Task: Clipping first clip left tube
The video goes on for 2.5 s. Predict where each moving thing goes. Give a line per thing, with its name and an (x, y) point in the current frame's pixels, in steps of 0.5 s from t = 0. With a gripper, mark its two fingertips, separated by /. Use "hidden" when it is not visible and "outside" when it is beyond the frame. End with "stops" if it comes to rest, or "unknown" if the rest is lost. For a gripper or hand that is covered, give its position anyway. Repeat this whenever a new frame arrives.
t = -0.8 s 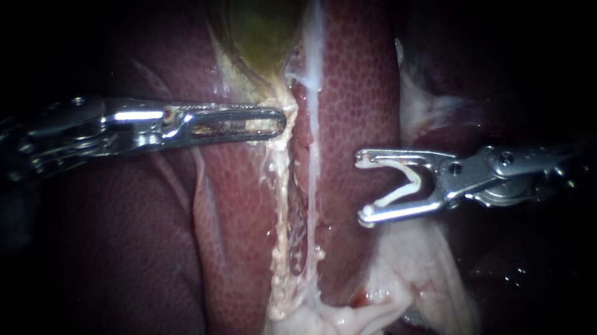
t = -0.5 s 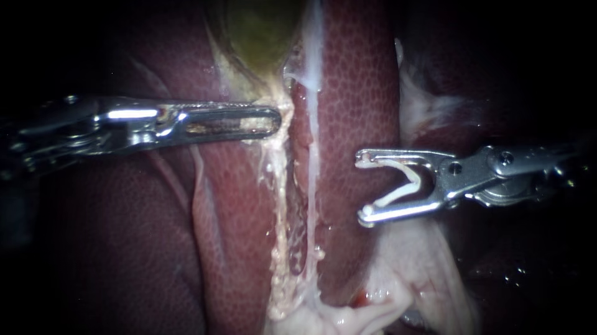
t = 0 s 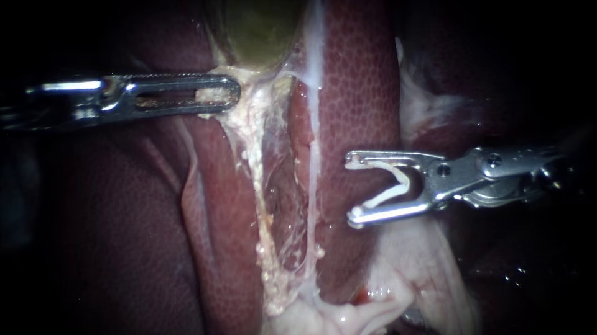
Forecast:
white surgical clip: (382, 187) (312, 210) (290, 227) (270, 243) (256, 252) (249, 242)
cream-colored tissue tube: (263, 207) (259, 207) (255, 207) (251, 207) stops
right gripper: (347, 159)/(350, 220) (282, 185)/(282, 239) (259, 203)/(261, 256) (238, 220)/(242, 273) (224, 231)/(231, 280) (217, 237)/(220, 256)

